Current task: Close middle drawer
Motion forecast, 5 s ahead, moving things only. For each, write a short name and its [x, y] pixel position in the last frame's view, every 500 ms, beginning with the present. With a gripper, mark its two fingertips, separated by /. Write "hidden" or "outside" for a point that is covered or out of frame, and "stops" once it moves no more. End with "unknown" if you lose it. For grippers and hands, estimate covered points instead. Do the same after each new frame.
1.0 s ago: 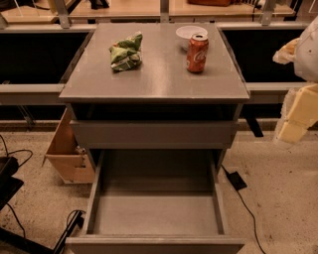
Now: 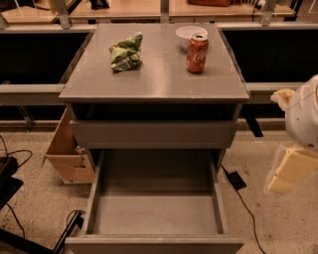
grey middle drawer: [156, 199] [156, 199] [156, 199] [156, 199] [156, 199] [156, 199] [156, 199] [156, 195] [156, 189] [156, 177] [156, 165]
robot gripper: [272, 97]/[270, 190] [259, 139]/[252, 229] [245, 173]/[240, 249] [237, 195]/[234, 252] [225, 214]/[222, 252] [216, 233]/[214, 252] [208, 252]/[207, 252] [198, 247]/[197, 252] [190, 239]/[189, 245] [183, 218]/[183, 223] [179, 200]/[179, 205]

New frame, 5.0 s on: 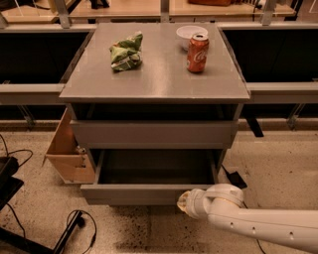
grey middle drawer: [156, 165] [156, 165] [156, 162] [156, 158] [157, 152] [156, 149] stops
robot gripper: [179, 200]/[179, 205] [179, 198]/[178, 203] [177, 192]/[176, 197] [175, 186]/[174, 191] [174, 180]/[173, 185] [171, 172]/[170, 177] [169, 171]/[169, 175] [171, 171]/[170, 176] [174, 173]/[174, 178] [191, 191]/[190, 197] outside

